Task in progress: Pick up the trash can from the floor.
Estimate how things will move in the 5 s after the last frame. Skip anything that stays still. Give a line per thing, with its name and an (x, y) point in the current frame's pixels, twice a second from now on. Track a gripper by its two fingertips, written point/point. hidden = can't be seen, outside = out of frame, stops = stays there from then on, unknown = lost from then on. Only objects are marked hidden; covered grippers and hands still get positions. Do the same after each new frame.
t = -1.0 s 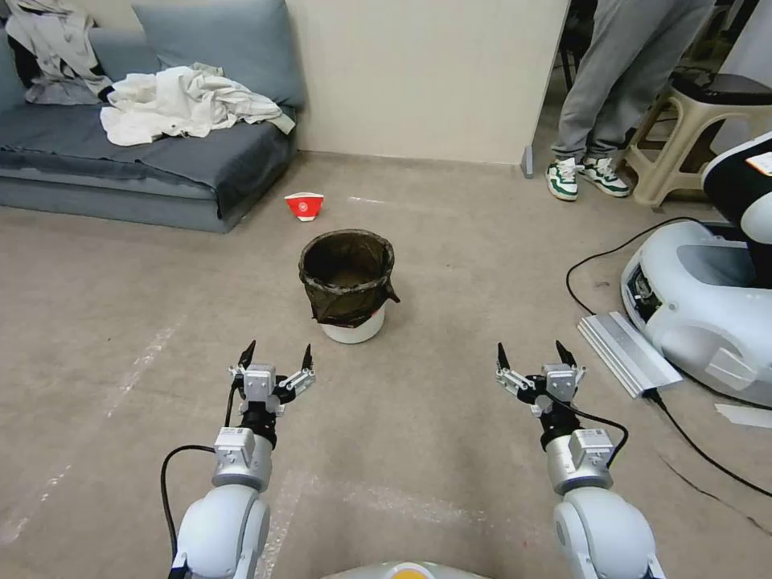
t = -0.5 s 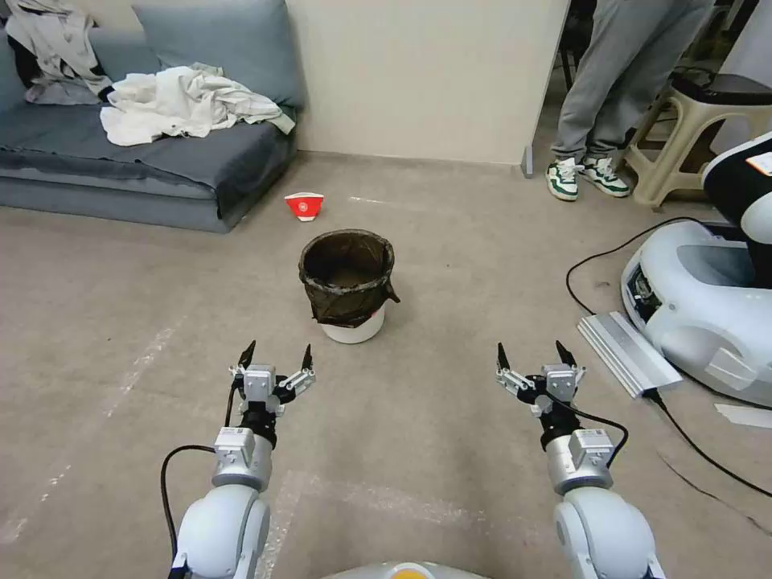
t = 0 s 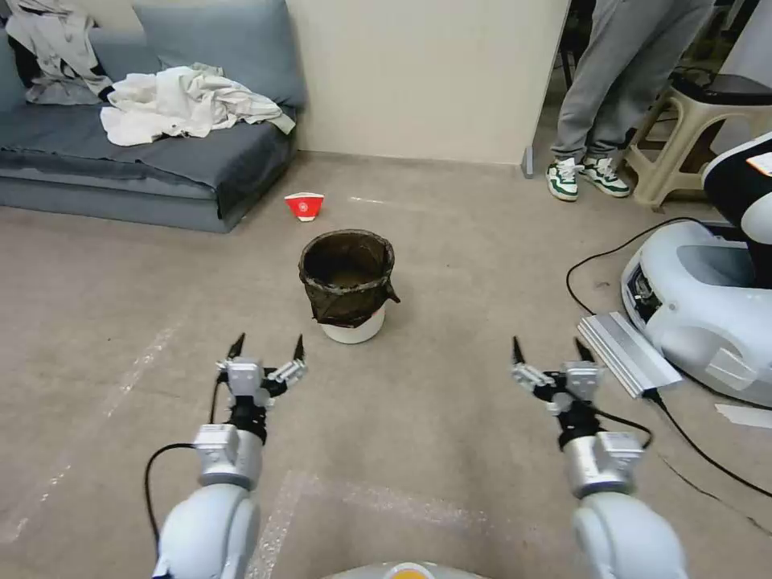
trash can with black liner: (347, 286) (347, 286) (357, 285) (369, 285) (380, 284) (383, 293) (383, 309) (383, 326) (382, 347) (380, 372) (379, 387)
robot's left gripper: (246, 335)/(303, 335) (209, 311)/(275, 307) (215, 323)/(279, 319) (213, 324)/(278, 319) (210, 323)/(276, 319) (209, 322)/(275, 318) (209, 321)/(275, 318) (209, 320)/(275, 317) (211, 320)/(276, 317) stops
robot's right gripper: (575, 334)/(515, 333) (664, 314)/(586, 305) (652, 309)/(578, 303) (649, 310)/(575, 304) stops

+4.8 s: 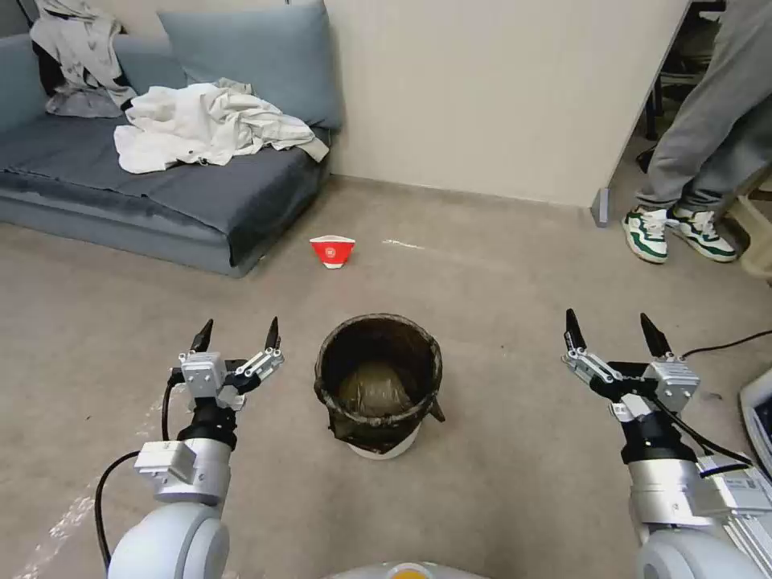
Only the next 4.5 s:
robot's left gripper: (213, 321)/(278, 318) (248, 333)/(304, 328) (290, 349)/(339, 343) (312, 351)/(358, 347) (315, 356)/(361, 355) (309, 359)/(355, 359) (308, 368)/(351, 368) (320, 373)/(338, 373) (325, 378)/(327, 378) (321, 367)/(322, 367)

